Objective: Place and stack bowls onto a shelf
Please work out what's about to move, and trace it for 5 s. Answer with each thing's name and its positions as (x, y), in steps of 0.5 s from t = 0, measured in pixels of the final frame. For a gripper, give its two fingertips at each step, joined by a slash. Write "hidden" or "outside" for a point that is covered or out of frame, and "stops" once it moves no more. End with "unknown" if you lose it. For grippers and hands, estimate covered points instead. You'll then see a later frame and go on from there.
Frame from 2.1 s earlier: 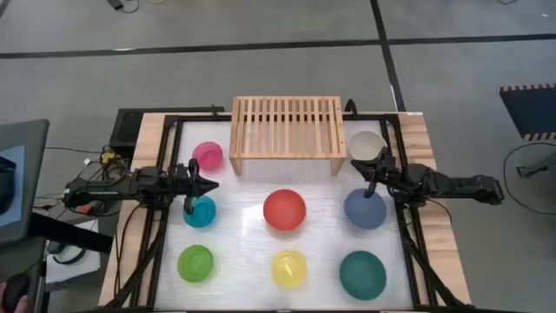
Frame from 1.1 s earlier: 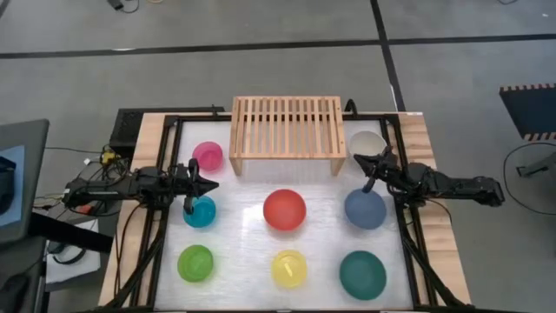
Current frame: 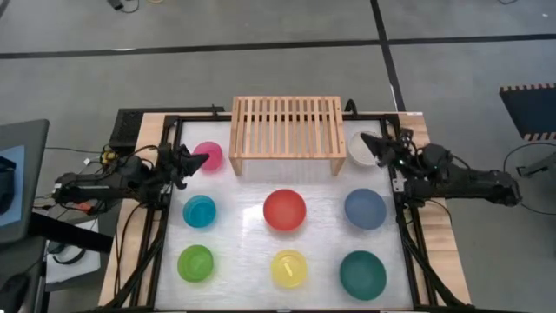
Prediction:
white bowl: (367, 149) (367, 149) (367, 149) (367, 149) (367, 149) (367, 149) (366, 148) (365, 147) (345, 136) (325, 124) (320, 118)
robot's left gripper: (210, 153)/(210, 153) (208, 122)/(215, 128) (222, 115)/(229, 120) (226, 109)/(233, 114) (240, 122)/(247, 128) (240, 124)/(247, 129) (240, 123)/(246, 129) (240, 122)/(247, 128) (241, 122)/(247, 128) (241, 122)/(247, 128) (242, 130)/(248, 136)
robot's right gripper: (360, 132)/(360, 132) (370, 132)/(376, 133) (370, 141)/(384, 141) (373, 137)/(387, 137) (370, 151)/(385, 149) (374, 162)/(389, 162) (374, 155)/(387, 159) (382, 152)/(382, 152) (389, 115)/(389, 115) (339, 108)/(340, 108) (336, 115)/(337, 115)

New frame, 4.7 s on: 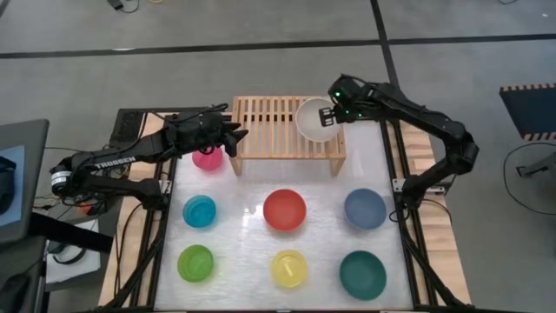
red bowl: (284, 210) (284, 210) (284, 210) (283, 210) (282, 210) (281, 210) (285, 192) (290, 170) (296, 152) (303, 136) (309, 120)
robot's left gripper: (242, 125)/(248, 131) (243, 131)/(249, 137) (247, 146)/(252, 153) (258, 179)/(263, 187) (265, 198)/(273, 203) (264, 200)/(271, 205) (271, 205)/(271, 205) (287, 172)/(287, 172) (289, 96)/(289, 96) (304, 80)/(304, 80) (304, 94)/(304, 94)
robot's right gripper: (335, 115)/(336, 114) (334, 115)/(338, 115) (334, 108)/(346, 106) (352, 118)/(365, 117) (354, 139)/(365, 132) (353, 144)/(365, 137) (354, 141)/(366, 134) (360, 142)/(372, 135) (357, 146)/(370, 141) stops

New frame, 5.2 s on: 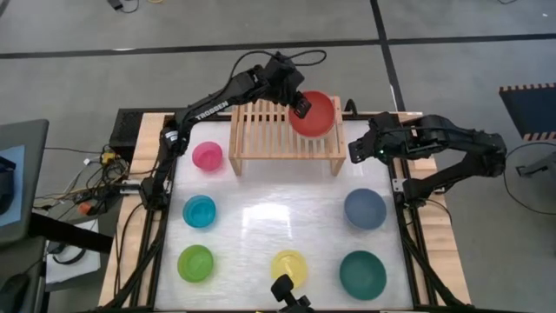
robot's left gripper: (305, 99)/(306, 99) (308, 99)/(312, 102) (300, 88)/(307, 93) (293, 87)/(300, 92) (299, 72)/(307, 78) (295, 87)/(302, 94) (298, 83)/(305, 90) (303, 106)/(309, 115) (291, 124)/(295, 130) (260, 152)/(264, 157) (254, 160)/(259, 165)
robot's right gripper: (355, 144)/(367, 140) (355, 144)/(367, 140) (354, 144)/(367, 140) (353, 144)/(365, 140) (351, 144)/(364, 141) (348, 147)/(361, 143) (350, 148)/(363, 143) (356, 179)/(368, 173) (369, 196)/(379, 190) stops

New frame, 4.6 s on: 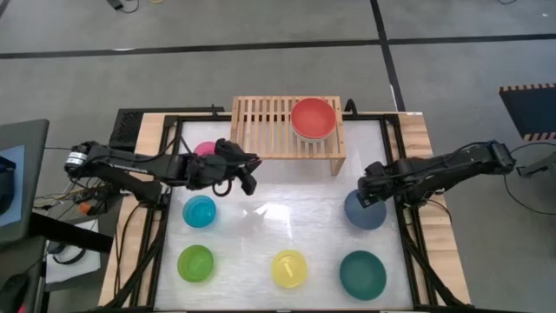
slate blue bowl: (365, 209) (361, 209) (345, 210) (335, 200) (323, 152) (316, 121) stops
robot's left gripper: (257, 155)/(261, 160) (254, 160)/(258, 165) (250, 159)/(254, 165) (237, 146)/(241, 152) (233, 141)/(237, 147) stops
robot's right gripper: (369, 195)/(380, 190) (363, 200)/(372, 195) (356, 203)/(358, 202) (347, 198)/(347, 198) (330, 154)/(330, 154) (327, 106)/(328, 105) (329, 107)/(330, 107) (330, 107)/(332, 107) (325, 106)/(331, 104) (321, 92)/(325, 91) (313, 100)/(316, 99)

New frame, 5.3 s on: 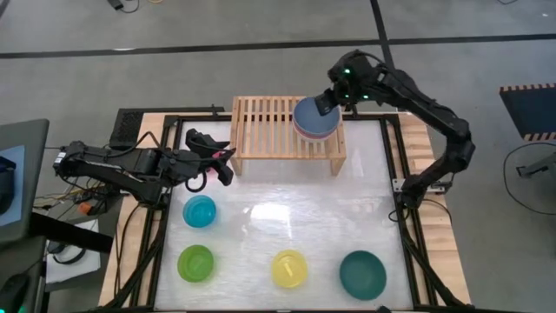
dark green bowl: (362, 275) (362, 275) (362, 275) (356, 258) (347, 236) (319, 198) (298, 182) (292, 174) (292, 164) (296, 157) (304, 144)
robot's left gripper: (232, 142)/(236, 147) (255, 147)/(259, 153) (280, 169)/(283, 175) (279, 171)/(282, 176) (280, 167)/(283, 172) (282, 158)/(287, 167) (278, 156)/(284, 167) (271, 146)/(277, 156) (280, 146)/(285, 155) (285, 140)/(285, 141) (293, 116)/(293, 116)
robot's right gripper: (317, 99)/(321, 97) (340, 171)/(342, 167) (361, 245)/(362, 232) (360, 259)/(360, 247) (359, 238)/(360, 237) (329, 178)/(329, 178) (309, 166)/(310, 165) (307, 151)/(308, 150) (307, 147)/(308, 146) (308, 150)/(309, 149) (324, 137)/(334, 129)

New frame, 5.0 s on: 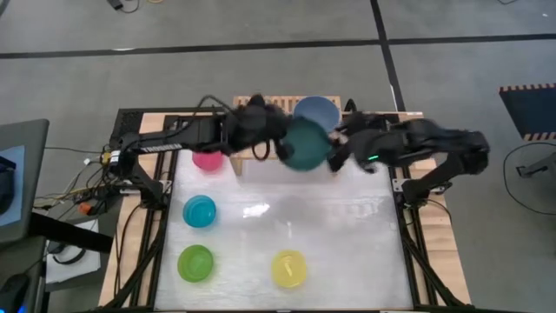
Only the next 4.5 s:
dark green bowl: (304, 144) (310, 129) (315, 113) stops
robot's left gripper: (293, 116)/(293, 116) (298, 82)/(298, 82) (305, 92)/(305, 92) (302, 93)/(303, 94) (296, 87)/(304, 93) (300, 97)/(306, 101) (300, 83)/(306, 89) (276, 99)/(282, 107) (272, 137)/(278, 144) (260, 171)/(267, 177)
robot's right gripper: (324, 137)/(334, 129) (351, 119)/(362, 114) (341, 129)/(354, 122) (340, 129)/(353, 123) (339, 134)/(352, 127) (340, 132)/(352, 126) (344, 118)/(358, 112) (335, 134)/(345, 125) (331, 165)/(340, 155) (318, 193)/(324, 180)

